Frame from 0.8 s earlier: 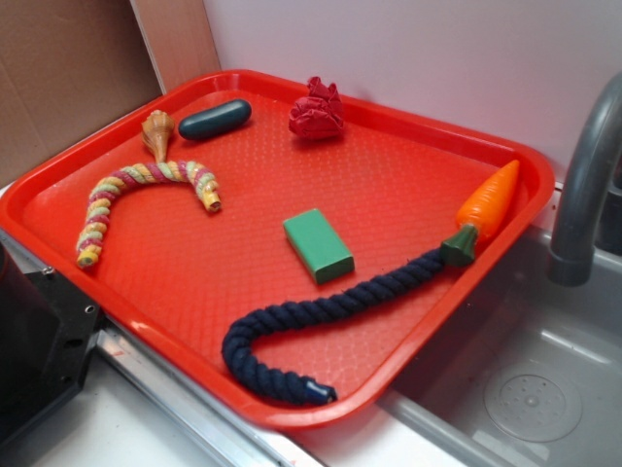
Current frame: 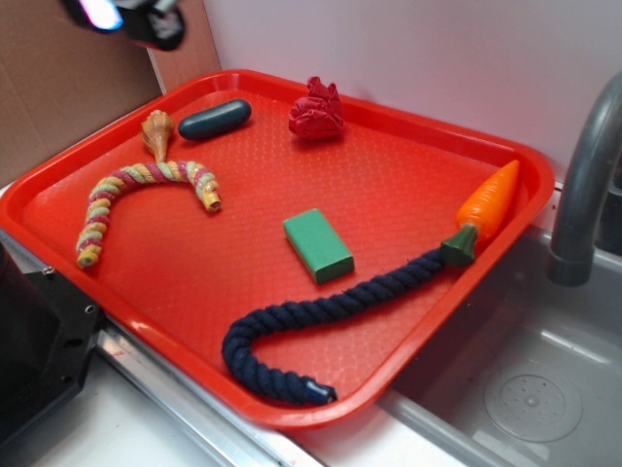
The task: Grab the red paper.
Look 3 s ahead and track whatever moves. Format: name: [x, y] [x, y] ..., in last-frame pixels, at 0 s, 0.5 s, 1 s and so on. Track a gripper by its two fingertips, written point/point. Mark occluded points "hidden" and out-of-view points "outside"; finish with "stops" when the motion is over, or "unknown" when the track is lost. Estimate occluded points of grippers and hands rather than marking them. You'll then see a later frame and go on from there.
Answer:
crumpled red paper: [317, 111] [317, 111] [317, 111] [317, 111] [319, 109] [317, 108] [300, 110]
robot's right gripper: [119, 40]/[170, 52] [248, 85]/[295, 100] [302, 100]/[348, 125] [302, 93]/[347, 119] [290, 110]/[333, 137] [302, 112]/[327, 127] [289, 109]/[312, 122]

